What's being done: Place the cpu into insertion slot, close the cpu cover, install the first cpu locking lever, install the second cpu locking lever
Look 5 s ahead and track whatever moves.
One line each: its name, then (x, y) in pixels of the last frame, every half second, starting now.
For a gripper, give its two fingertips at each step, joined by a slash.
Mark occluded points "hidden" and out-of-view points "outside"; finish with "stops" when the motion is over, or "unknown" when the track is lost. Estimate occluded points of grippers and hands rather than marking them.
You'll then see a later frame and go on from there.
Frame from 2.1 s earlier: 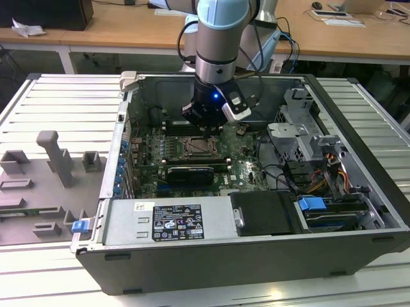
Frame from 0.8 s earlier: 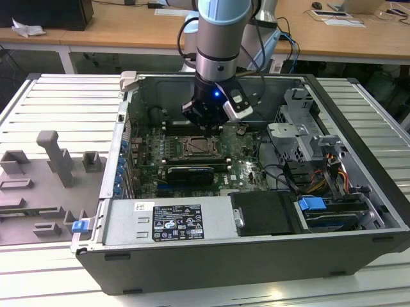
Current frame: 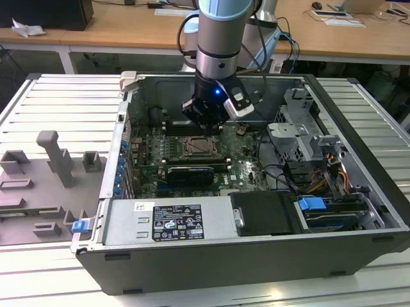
gripper: (208, 135)/(208, 135) (208, 138)/(208, 138) (209, 137)/(209, 137) (209, 140)/(209, 140) (209, 142)/(209, 142) (210, 148)/(209, 148) (202, 150)/(202, 150) (194, 153)/(193, 154) (190, 156)/(190, 156) (188, 156)/(188, 156) (185, 157)/(185, 157)

